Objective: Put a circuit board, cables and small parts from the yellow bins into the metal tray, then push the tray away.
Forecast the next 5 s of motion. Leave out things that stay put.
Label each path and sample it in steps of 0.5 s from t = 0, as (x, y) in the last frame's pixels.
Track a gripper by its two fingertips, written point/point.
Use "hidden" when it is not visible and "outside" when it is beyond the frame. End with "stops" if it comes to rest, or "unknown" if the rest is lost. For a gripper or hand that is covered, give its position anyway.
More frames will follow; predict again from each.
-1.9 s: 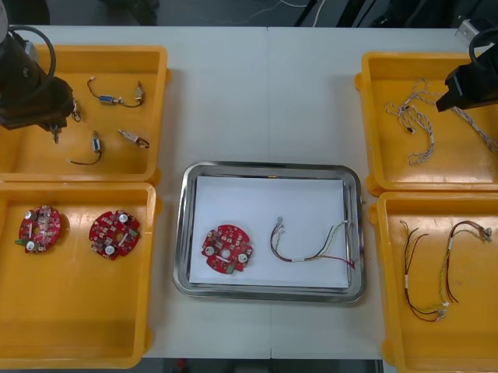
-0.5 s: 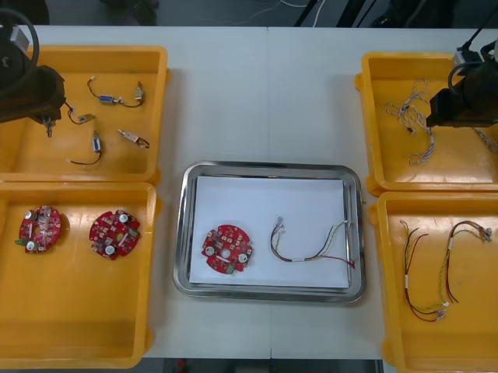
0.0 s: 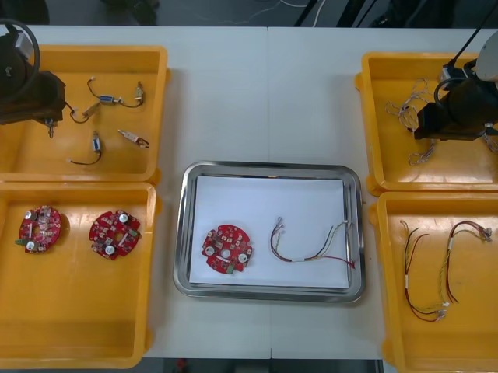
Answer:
yellow solenoid with black wire: (50, 123) (49, 126) (58, 128) (64, 130) (61, 132) stops
black and white twisted cable: (419, 131) (419, 131) (417, 132) (415, 134) (416, 134) (422, 129) (435, 127) (441, 112) (416, 113) (390, 135) (382, 143)
robot's left gripper: (59, 120)/(50, 122) (57, 124)/(48, 126) (61, 128)/(53, 130) (68, 127)/(45, 131) (69, 131)/(44, 135) (64, 128)/(38, 132) (63, 125)/(39, 134) (62, 125)/(40, 135) (70, 133)/(48, 142) (74, 137)/(58, 143) (69, 139)/(63, 142)
robot's right gripper: (415, 138)/(438, 140) (413, 137)/(435, 138) (413, 139)/(433, 141) (419, 141)/(419, 141) (419, 139)/(419, 139) (425, 126)/(426, 126) (442, 123)/(443, 123) (454, 105)/(455, 105) (423, 105)/(424, 104) (393, 124)/(393, 123) (382, 133)/(383, 132)

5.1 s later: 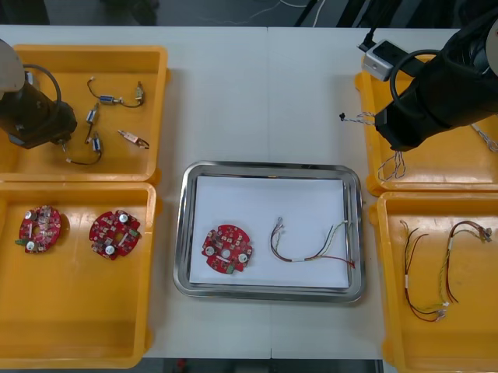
yellow solenoid with black wire: (61, 135) (60, 126) (61, 123) (104, 128) (156, 150) (185, 175) (205, 193) (209, 197) stops
black and white twisted cable: (381, 144) (382, 145) (383, 145) (384, 144) (384, 144) (384, 144) (384, 144) (384, 144) (384, 144) (364, 160) (336, 186)
robot's left gripper: (69, 140)/(63, 142) (70, 131)/(63, 134) (70, 124)/(62, 125) (103, 121)/(95, 123) (168, 154)/(160, 155) (202, 182)/(194, 182) (215, 195)/(208, 195) (225, 199)/(204, 199) (227, 198)/(203, 198) (213, 179)/(186, 182) (172, 149)/(144, 156)
robot's right gripper: (382, 133)/(383, 132) (382, 133)/(383, 132) (382, 133)/(383, 133) (384, 132)/(385, 132) (385, 132)/(385, 131) (385, 132)/(386, 131) (385, 132)/(386, 131) (386, 132)/(386, 131) (386, 132)/(386, 131) (365, 146)/(365, 145) (329, 172)/(329, 171)

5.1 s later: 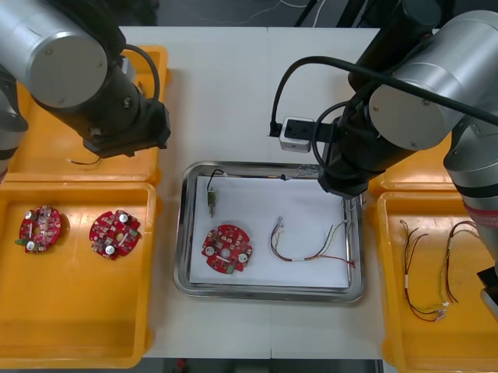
black and white twisted cable: (330, 191) (317, 207) (312, 216) (309, 214) (308, 210) stops
robot's left gripper: (161, 146)/(133, 153) (120, 141)/(93, 151) (116, 131)/(91, 139) (113, 135)/(89, 143) (113, 138)/(91, 145) (118, 141)/(96, 148) (116, 141)/(94, 149) (112, 141)/(90, 148) (110, 142)/(88, 148) (109, 146)/(94, 150) (105, 147)/(98, 149)
robot's right gripper: (325, 175)/(325, 174) (311, 191)/(311, 190) (306, 205)/(306, 204) (305, 201)/(305, 200) (304, 212)/(306, 188) (310, 213)/(311, 189) (328, 193)/(331, 166) (361, 156)/(375, 132) (419, 133)/(444, 117) (479, 157)/outside outside

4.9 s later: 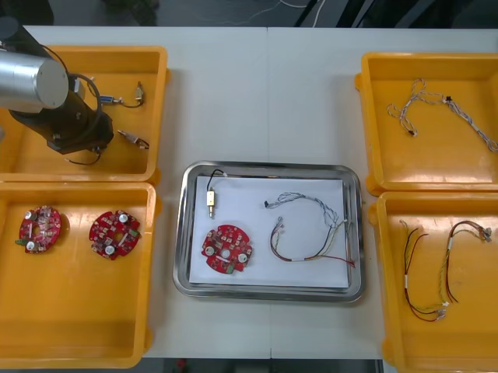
blue solenoid with black wire: (93, 148) (86, 143) (117, 140) (149, 137) (200, 173) (225, 199) (230, 204) stops
robot's left gripper: (105, 147)/(98, 149) (100, 144)/(92, 146) (90, 128)/(81, 130) (152, 123)/(143, 126) (217, 174)/(208, 175) (237, 194)/(229, 195) (238, 200)/(230, 201) (247, 199)/(223, 202) (248, 194)/(223, 198) (212, 152)/(184, 161) (134, 128)/(105, 133)
robot's right gripper: outside outside outside outside outside outside outside outside outside (496, 204)/outside (478, 198)/outside

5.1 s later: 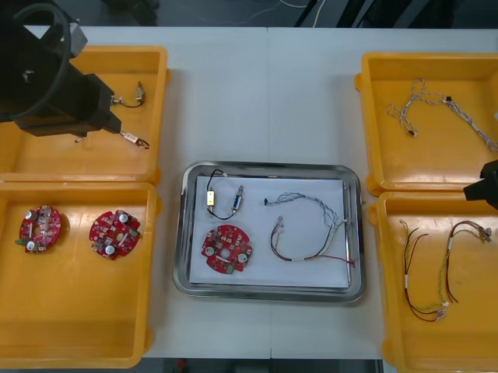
robot's left gripper: (119, 130)/(90, 134) (60, 161)/(30, 166) (32, 199)/(1, 203) (26, 212)/outside (28, 202)/outside (28, 191)/outside stops
robot's right gripper: (466, 195)/(495, 191) (403, 196)/(425, 183) (350, 222)/(367, 199) (303, 244)/(315, 217) (265, 275)/(269, 245) (267, 296)/(265, 266) (269, 304)/(268, 275) (268, 313)/(268, 284) (264, 310)/(264, 282) (265, 300)/(265, 283) (265, 296)/(265, 288)

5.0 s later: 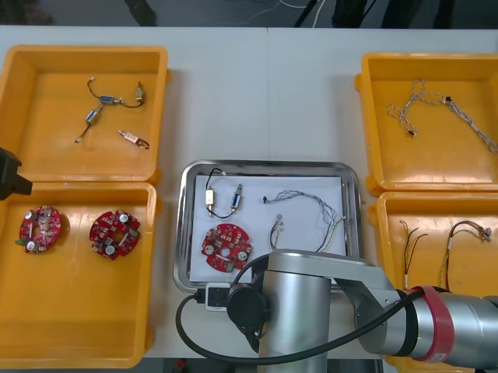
yellow solenoid with black wire: (210, 195) (206, 184) (201, 166) (204, 148) (206, 125) (208, 103) (211, 82) (213, 67) (211, 60) stops
blue solenoid with black wire: (233, 202) (228, 191) (223, 172) (226, 154) (227, 132) (229, 110) (232, 89) (233, 74) (232, 67) stops
black and white twisted cable: (307, 207) (301, 193) (295, 171) (296, 152) (295, 130) (295, 109) (296, 88) (296, 74) (294, 67) stops
metal tray lined with white paper: (268, 229) (265, 217) (262, 195) (265, 175) (265, 151) (265, 127) (266, 104) (265, 88) (263, 81) stops
round red circuit board: (226, 247) (223, 235) (219, 215) (221, 195) (223, 170) (224, 145) (226, 122) (227, 106) (225, 98) stops
red, yellow and black cable: (309, 242) (304, 228) (300, 205) (302, 184) (302, 161) (301, 138) (302, 115) (303, 99) (300, 91) stops
robot's right gripper: (265, 296)/(265, 288) (261, 284)/(261, 276) (259, 252)/(259, 245) (263, 233)/(263, 227) (261, 206)/(261, 200) (262, 179)/(262, 174) (263, 151)/(263, 146) (262, 132)/(262, 128) (258, 123)/(258, 118) (257, 129)/(258, 119) (261, 140)/(261, 115)

